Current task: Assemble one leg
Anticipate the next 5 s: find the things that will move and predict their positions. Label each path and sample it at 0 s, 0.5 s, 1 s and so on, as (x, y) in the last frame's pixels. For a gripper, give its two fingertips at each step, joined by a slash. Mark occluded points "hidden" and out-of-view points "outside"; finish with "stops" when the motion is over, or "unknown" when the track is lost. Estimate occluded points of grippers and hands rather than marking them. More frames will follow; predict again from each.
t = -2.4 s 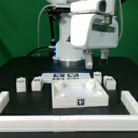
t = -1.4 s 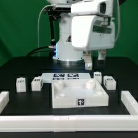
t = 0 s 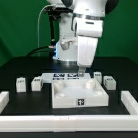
white square tabletop: (79, 93) (79, 93) (79, 93) (79, 93) (79, 93) (79, 94) (81, 95) (83, 97) (89, 100) (97, 103) (101, 105)
gripper: (80, 75)/(79, 68) (79, 76)/(78, 68) (72, 74)/(71, 65) (78, 82)/(75, 72) (76, 90)/(74, 79) (76, 88)/(75, 81) (75, 85)/(75, 84) (75, 85)/(75, 84) (85, 89)/(85, 87) (94, 90)/(94, 89) (96, 92)/(95, 91)

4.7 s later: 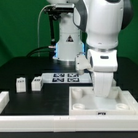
gripper: (95, 91)/(95, 90) (96, 94)/(95, 90) (97, 98)/(94, 86) (97, 98)/(94, 86) (92, 78)/(93, 69) (89, 79)/(97, 71) (88, 76)/(104, 72) (97, 74)/(115, 73) (99, 73)/(116, 72) (102, 76)/(119, 74) (100, 82)/(117, 80)

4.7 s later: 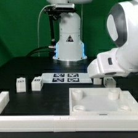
white table leg: (110, 83) (110, 83) (109, 83) (109, 83) (109, 75) (109, 72) (109, 66) (112, 60) (130, 64) (130, 70) (131, 76)
gripper: (102, 78)/(119, 76) (100, 83)/(117, 81) (103, 83)/(114, 82) (105, 83)/(112, 82) (105, 75)/(112, 74) (107, 71)/(115, 70) (103, 67)/(111, 66) (106, 60)/(115, 59) (121, 63)/(130, 62) (126, 67)/(135, 66) (131, 78)/outside

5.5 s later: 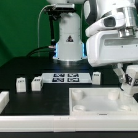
white table leg: (131, 82) (131, 83) (130, 86) (128, 91) (128, 91) (129, 90) (128, 91) (127, 95) (126, 96) stops
gripper: (127, 81)/(135, 80) (127, 81)/(135, 80) (126, 82)/(135, 81) (120, 93)/(129, 91) (122, 91)/(131, 89) (123, 90)/(131, 89) (121, 90)/(129, 89) (121, 95)/(129, 93) (119, 96)/(127, 95) (113, 97)/(132, 94) (112, 91)/(132, 89)

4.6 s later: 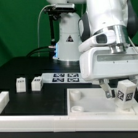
gripper: (113, 97)/(132, 94) (112, 88)/(132, 86) (116, 88)/(135, 85) (119, 89)/outside (120, 91)/(133, 86) (121, 91)/(130, 87) (120, 90)/(132, 90) (123, 88)/(134, 92) (119, 86)/outside (113, 89)/outside (116, 94)/(133, 85)

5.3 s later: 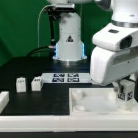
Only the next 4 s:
gripper: (119, 92)/(130, 87) (120, 91)/(129, 88) (120, 90)/(133, 90) (123, 88)/(133, 92) (116, 87)/outside (114, 92)/outside (120, 94)/(136, 88) (123, 93)/(132, 91) (121, 92)/(133, 93)

